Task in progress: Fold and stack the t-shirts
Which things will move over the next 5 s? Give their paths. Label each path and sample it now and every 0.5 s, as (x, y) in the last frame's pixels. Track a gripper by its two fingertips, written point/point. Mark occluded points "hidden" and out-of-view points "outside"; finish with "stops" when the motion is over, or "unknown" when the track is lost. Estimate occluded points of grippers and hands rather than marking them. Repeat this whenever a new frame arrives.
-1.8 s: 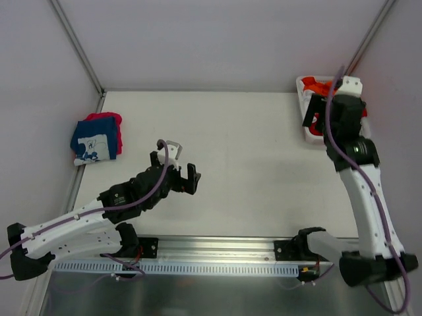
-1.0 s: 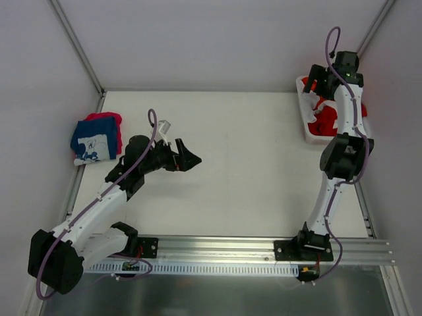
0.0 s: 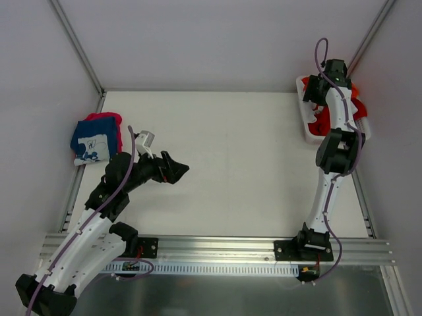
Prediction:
white t-shirt: (328, 109) (327, 107) (314, 98) (310, 116) (310, 124) (310, 122) (310, 122) (310, 122) (310, 122) (306, 123) (262, 134)
robot's left gripper: (170, 161)/(188, 166) (169, 164)/(187, 167) (172, 168)/(190, 170) (180, 166)/(196, 168) (180, 168)/(196, 171) stops
robot's right gripper: (306, 102)/(319, 104) (310, 106)/(311, 107) (303, 65)/(305, 65) (284, 73)/(288, 72) (269, 129)/(287, 129) (269, 135)/(285, 132) (281, 135)/(297, 129) (277, 141)/(293, 135) (283, 141)/(283, 141) (269, 129)/(269, 129) (246, 107)/(246, 107)

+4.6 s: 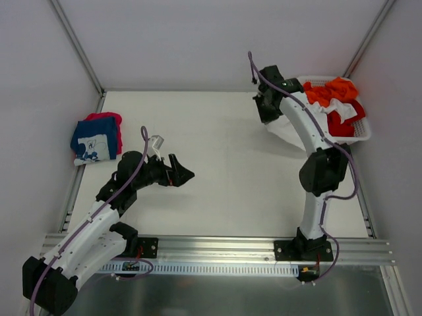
white t-shirt: (305, 123) (256, 135) (197, 178) (220, 183) (242, 197) stops
robot's left gripper: (177, 171)/(194, 173) (178, 171)/(194, 172) (184, 171)/(199, 171) (184, 169)/(198, 169) (182, 171)/(196, 172) (189, 178)/(207, 177) (185, 173)/(203, 174) (185, 174)/(203, 175) stops
robot's right gripper: (266, 121)/(266, 121) (245, 109)/(245, 109) (219, 114)/(219, 114) (257, 134)/(257, 134) (285, 165)/(298, 163) (268, 174)/(283, 171) (263, 184)/(276, 181) (264, 187)/(277, 184) (263, 188)/(276, 185) (261, 180)/(273, 177) (267, 175)/(267, 175)

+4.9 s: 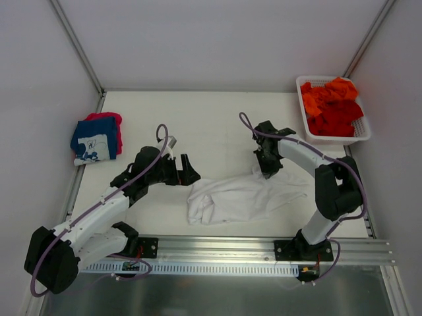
white t-shirt: (243, 197) (242, 197) (241, 197) (248, 187) (277, 196) (266, 206) (266, 206) (266, 206) (265, 206) (264, 206) (239, 194)
robot's left gripper: (182, 175)/(200, 176) (181, 175)/(199, 176) (177, 177)/(196, 177) (173, 173)/(194, 172) (190, 168)/(210, 166) (195, 162)/(214, 162) (198, 166)/(217, 167) (199, 167)/(218, 168) (198, 167)/(218, 168) (192, 165)/(211, 168) (176, 167)/(196, 169)
robot's right gripper: (267, 177)/(267, 177) (269, 174)/(269, 174) (275, 178)/(275, 178) (286, 144)/(286, 144) (321, 150)/(322, 150) (287, 166)/(290, 166) (253, 171)/(264, 170) (230, 173)/(239, 173) (230, 171)/(239, 170) (225, 171)/(226, 171) (195, 163)/(195, 163)

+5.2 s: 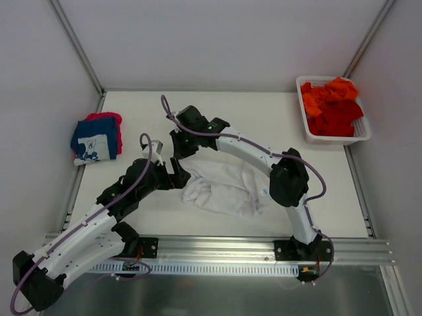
white t-shirt: (226, 187) (220, 186) (220, 186) (220, 186) (220, 186) (219, 186) (217, 184) (215, 183) (214, 183) (213, 184) (213, 181)
robot's left gripper: (169, 174)/(190, 174) (161, 175)/(183, 173) (172, 176)/(193, 176) (179, 168)/(187, 168) (182, 169)/(183, 169) (175, 168)/(176, 168) (169, 171)/(170, 171) (168, 172)/(169, 172) stops
robot's right gripper: (176, 159)/(176, 159) (178, 171)/(178, 171) (184, 164)/(184, 164) (182, 165)/(182, 165) (191, 175)/(210, 166) (221, 161)/(243, 154) (225, 158)/(245, 155) (223, 136)/(242, 132) (226, 147)/(245, 143) (231, 148)/(241, 146) (242, 145)/(242, 145)

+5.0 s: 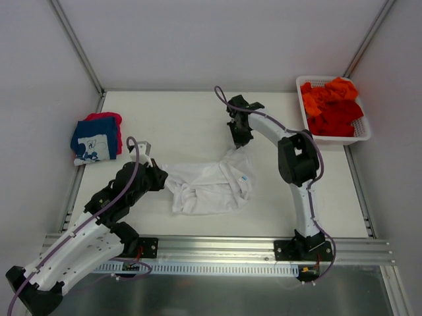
white t-shirt: (213, 184) (214, 137) (229, 153) (226, 187) (215, 199) (210, 198) stops
robot's left gripper: (166, 173)/(166, 173) (157, 135)/(158, 135) (121, 138)/(122, 138) (123, 139)/(124, 140) (154, 157)/(156, 157) stops
robot's right gripper: (239, 147)/(239, 147) (283, 91)/(283, 91) (323, 126)/(323, 126) (323, 134)/(323, 134) (268, 145)/(270, 144) (278, 142)/(292, 142) (259, 139)/(272, 139) (246, 125)/(258, 126) (241, 130)/(252, 129) (239, 134)/(247, 133) (242, 138)/(242, 138)

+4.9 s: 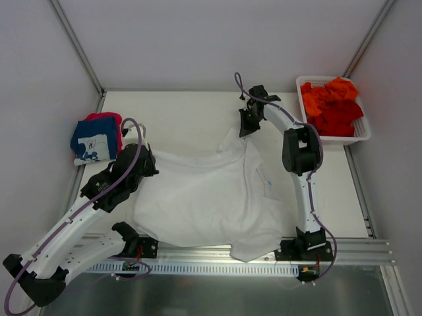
white t-shirt: (210, 197) (215, 194) (231, 183) (226, 197) (220, 212) (215, 222) (226, 174) (228, 155) stops
robot's left gripper: (153, 158)/(154, 158) (154, 159)/(155, 159) (147, 155)/(148, 155) (121, 142)/(122, 142) (52, 169)/(52, 170) (104, 152)/(105, 153) (160, 118)/(161, 118) (175, 120)/(176, 120) (178, 117)/(179, 117) (159, 110)/(180, 105) (188, 127)/(189, 127)
robot's right gripper: (241, 137)/(241, 137) (266, 117)/(266, 117) (293, 126)/(293, 126) (321, 134)/(321, 134) (352, 174)/(352, 174) (337, 156)/(337, 156) (281, 76)/(281, 76) (269, 96)/(269, 96) (266, 101)/(269, 102) (264, 94)/(278, 98) (263, 122)/(263, 122)

